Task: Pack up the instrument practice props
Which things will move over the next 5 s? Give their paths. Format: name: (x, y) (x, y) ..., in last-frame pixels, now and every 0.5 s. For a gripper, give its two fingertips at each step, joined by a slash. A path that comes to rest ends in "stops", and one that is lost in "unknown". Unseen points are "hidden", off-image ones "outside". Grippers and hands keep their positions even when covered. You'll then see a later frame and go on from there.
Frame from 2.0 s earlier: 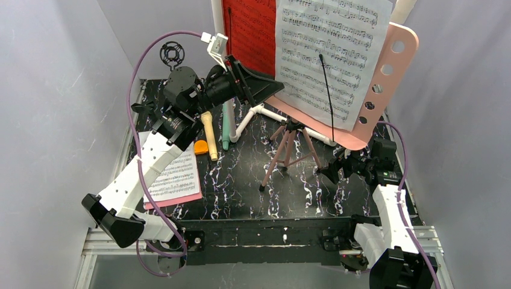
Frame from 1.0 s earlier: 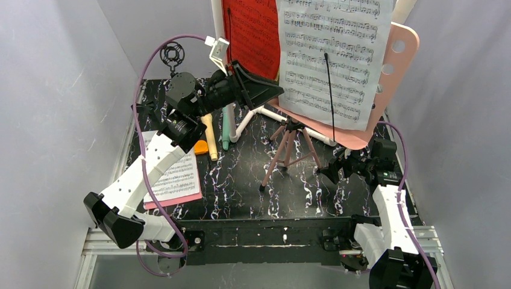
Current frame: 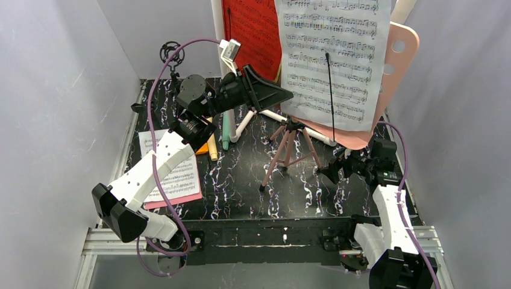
white sheet music page: (332, 57) (314, 53) (265, 71) (242, 103) (224, 132) (203, 155) (171, 160) (171, 164) stops
robot's left gripper: (290, 90)/(292, 94) (279, 96)/(279, 96) (233, 108)/(233, 108) (209, 130)/(209, 130) (202, 173)/(202, 173) (175, 173)/(175, 173) (158, 176)/(158, 176) (145, 176)/(159, 167) (161, 167)/(183, 155) (186, 161)/(205, 158) (195, 152)/(212, 154)

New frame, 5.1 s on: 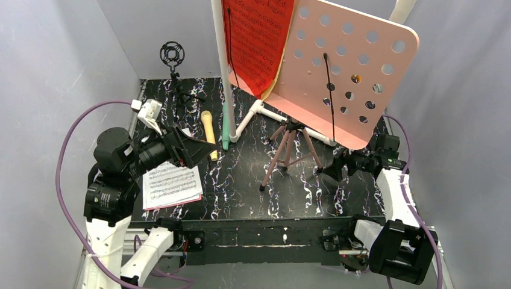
red sheet music page: (257, 39) (257, 39) (257, 39) (257, 39) (257, 39) (257, 39) (257, 39) (257, 38) (257, 38) (261, 43) (284, 55)
robot's left gripper: (201, 138)/(216, 144) (231, 111)/(249, 126) (258, 83)/(279, 100) (258, 79)/(279, 95) (251, 82)/(266, 91) (256, 81)/(267, 88) (263, 81)/(271, 88) (263, 82)/(265, 84) (266, 91)/(266, 91) (274, 107)/(274, 107) (281, 124)/(281, 124)
robot's right gripper: (323, 170)/(336, 157) (332, 164)/(348, 155) stops

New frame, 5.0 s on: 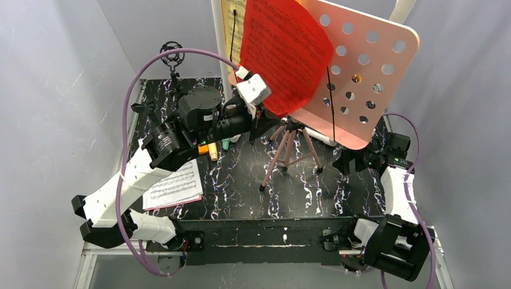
red sheet music page: (283, 54) (289, 75) (264, 114) (248, 159) (238, 192) (217, 176) (183, 158) (172, 157) (175, 167) (161, 167) (144, 148)
robot's left gripper: (282, 118)/(282, 118) (273, 135)/(273, 135) (250, 173)/(250, 173) (250, 201)/(250, 201) (258, 193)/(258, 193) (227, 165)/(227, 165) (191, 147)/(191, 147) (181, 153)/(181, 153) (162, 167)/(162, 167) (164, 170)/(164, 170) (130, 149)/(130, 149)
robot's right gripper: (333, 163)/(350, 154) (333, 164)/(349, 155) (331, 165)/(347, 155) (328, 166)/(342, 156) (324, 167)/(335, 156) stops

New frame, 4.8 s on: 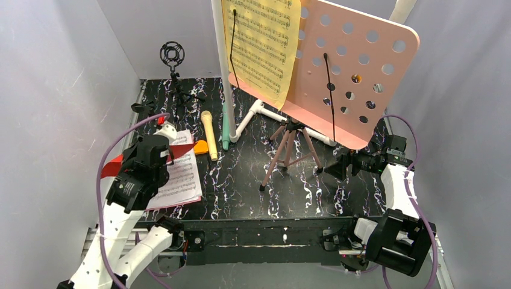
red sheet music page: (148, 160) (138, 129) (151, 160) (155, 170) (158, 173) stops
robot's left gripper: (126, 150)/(126, 150) (105, 112)/(105, 112) (144, 174)/(144, 174) (153, 177)/(163, 186) (158, 162)/(181, 175) (184, 151)/(207, 163) (203, 138)/(222, 146) (220, 129)/(236, 140) (240, 121)/(260, 139) (246, 95)/(270, 113) (234, 110)/(258, 129)
robot's right gripper: (325, 169)/(337, 158) (325, 168)/(337, 158) (325, 168)/(337, 158) (325, 168)/(337, 158) (325, 168)/(337, 158) (326, 168)/(338, 158) (326, 168)/(338, 158) (326, 168)/(338, 158) (327, 167)/(340, 156) (334, 153)/(349, 140) (317, 160)/(324, 149)

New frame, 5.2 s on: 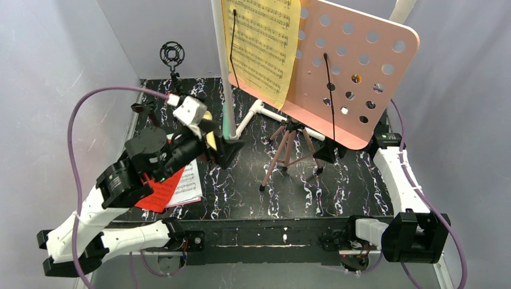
yellow sheet music page: (262, 46) (262, 46) (274, 43) (291, 39) stops
pink tripod music stand: (318, 81) (319, 81) (334, 72) (350, 64) stops
robot's left gripper: (222, 122)/(245, 140) (210, 152)/(231, 164) (210, 152)/(232, 164) (215, 153)/(236, 164) (214, 155)/(235, 166) (212, 156)/(233, 167) (209, 156)/(230, 168) (207, 157)/(227, 169) (206, 157)/(227, 169) (208, 158)/(228, 170) (213, 157)/(234, 169)
robot's right gripper: (313, 155)/(320, 145) (305, 147)/(309, 142) (317, 137)/(320, 133) (328, 132)/(336, 125) (330, 143)/(347, 129) (327, 163)/(341, 147) (322, 187)/(328, 166) (322, 199)/(327, 173) (323, 182)/(333, 152) (342, 120)/(361, 90) (358, 94)/(376, 65)

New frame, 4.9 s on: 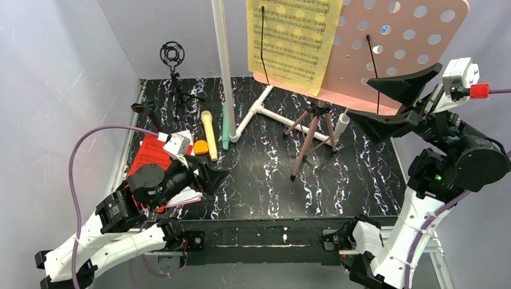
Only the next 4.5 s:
robot's left gripper: (209, 158)/(230, 170) (219, 156)/(239, 169) (230, 157)/(249, 171) (240, 159)/(257, 175) (244, 159)/(261, 175) (243, 159)/(258, 175) (238, 160)/(254, 176) (235, 161)/(250, 178) (237, 161)/(253, 177) (240, 161)/(257, 177)
robot's right gripper: (351, 107)/(370, 78) (365, 81)/(382, 50) (391, 55)/(418, 11) (418, 29)/outside outside (455, 49)/outside (395, 91)/(444, 22) (350, 103)/(399, 37) (487, 47)/outside (493, 50)/outside

